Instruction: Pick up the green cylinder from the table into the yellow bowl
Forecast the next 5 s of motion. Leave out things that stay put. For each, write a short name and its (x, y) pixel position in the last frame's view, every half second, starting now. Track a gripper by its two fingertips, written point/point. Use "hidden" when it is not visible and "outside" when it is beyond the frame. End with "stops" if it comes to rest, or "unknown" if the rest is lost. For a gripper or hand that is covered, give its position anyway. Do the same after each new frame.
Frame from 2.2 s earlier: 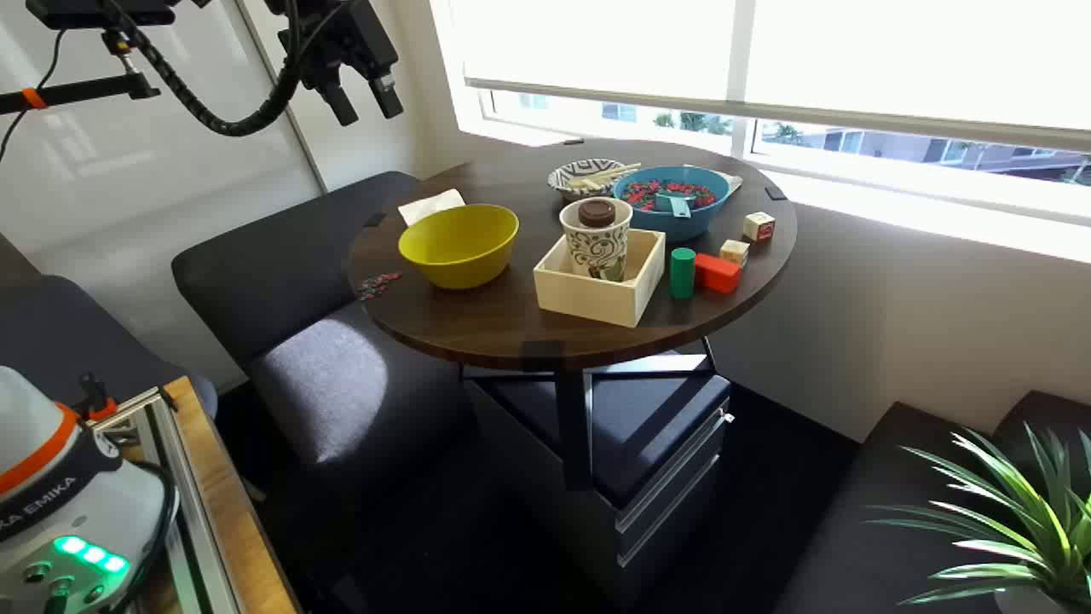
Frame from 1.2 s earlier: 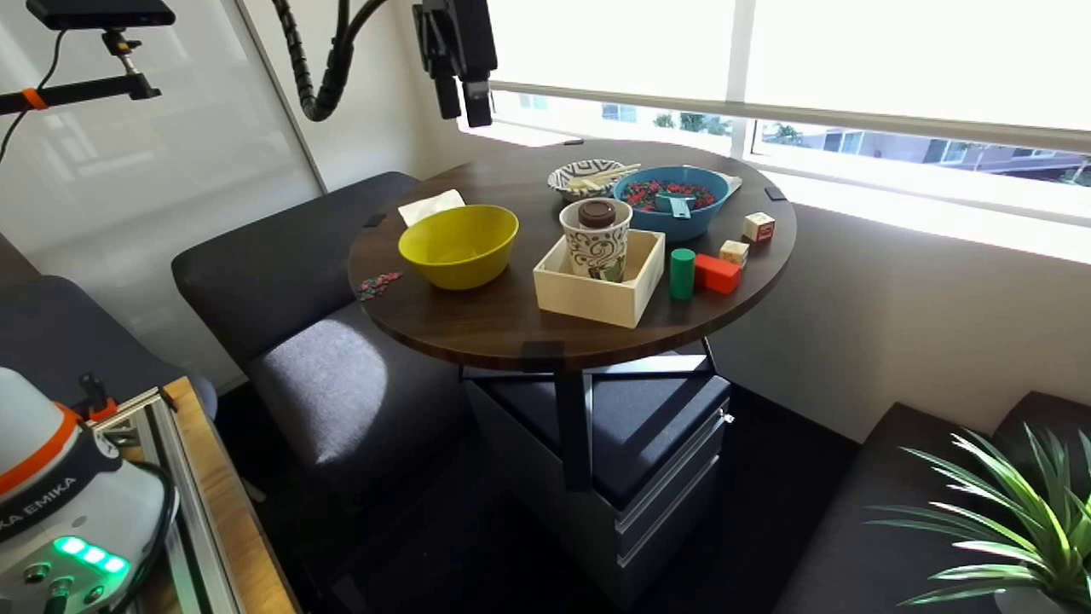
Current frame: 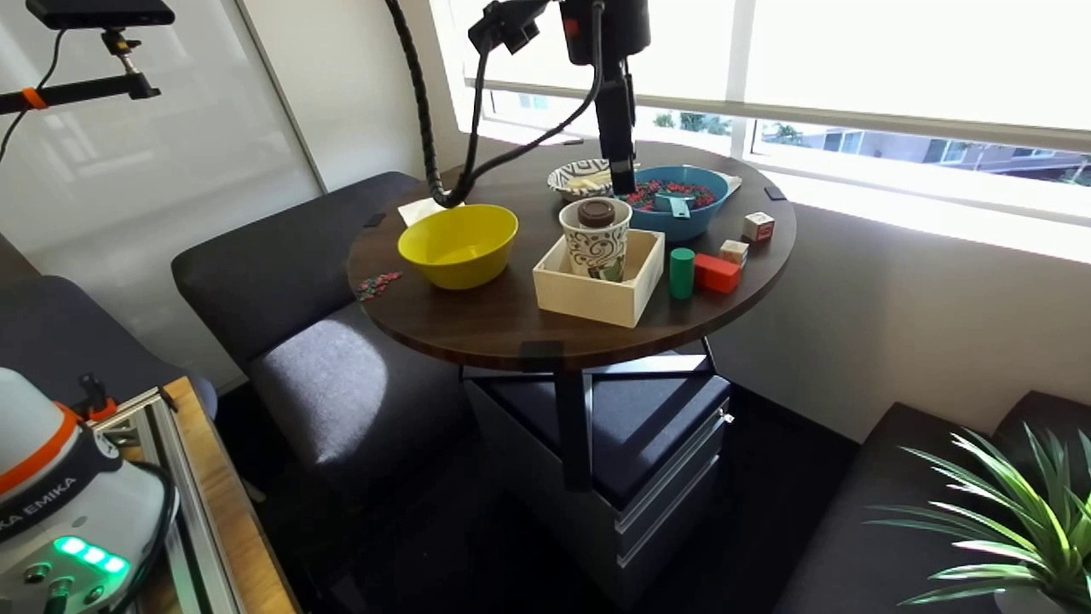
green cylinder: (682, 273) (682, 273) (682, 273) (682, 273) (682, 273) (682, 273) (682, 273) (683, 272) (684, 272) (685, 269) (689, 245)
gripper: (625, 194)/(625, 164) (631, 200)/(633, 170) (642, 245)/(653, 214) (656, 252)/(671, 222) (667, 266)/(690, 236) (677, 272)/(701, 242) (679, 281)/(704, 252) (681, 283)/(705, 255) (681, 282)/(704, 257) (688, 279)/(697, 269) (694, 261)/(703, 250)

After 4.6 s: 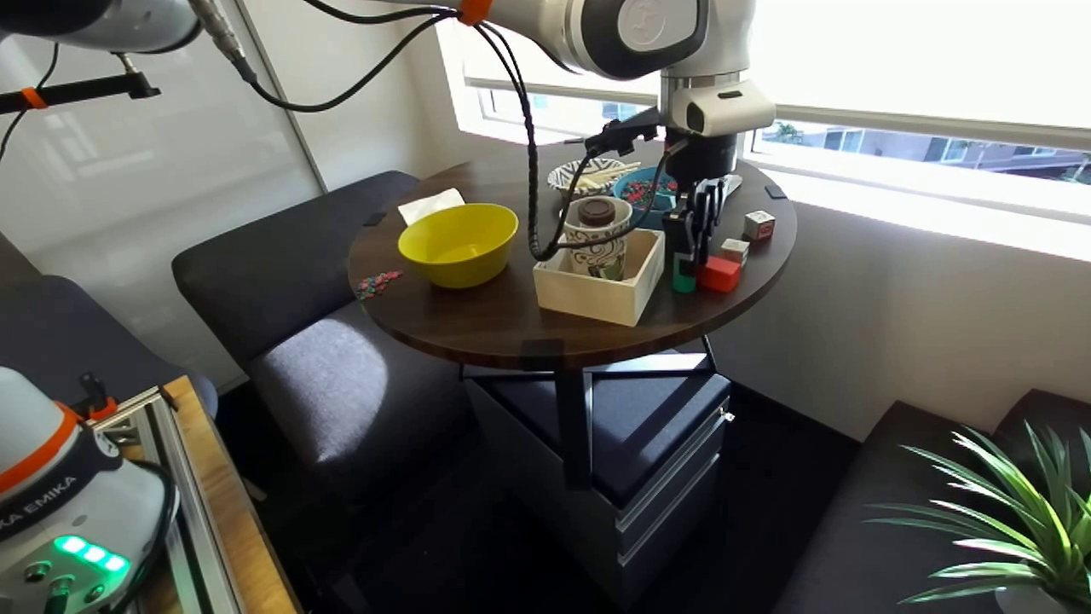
green cylinder: (685, 268) (690, 239) (684, 147) (598, 87) (535, 61) (492, 56) (465, 84) (451, 146) (451, 175) (452, 202) (454, 226)
gripper: (688, 278)/(697, 268) (695, 250)/(705, 240) (689, 149)/(697, 139) (603, 70)/(608, 62) (543, 62)/(547, 55) (496, 55)/(506, 48) (450, 80)/(466, 76) (445, 150)/(463, 146) (438, 192)/(458, 191) (431, 222)/(452, 222) (445, 229)/(465, 230)

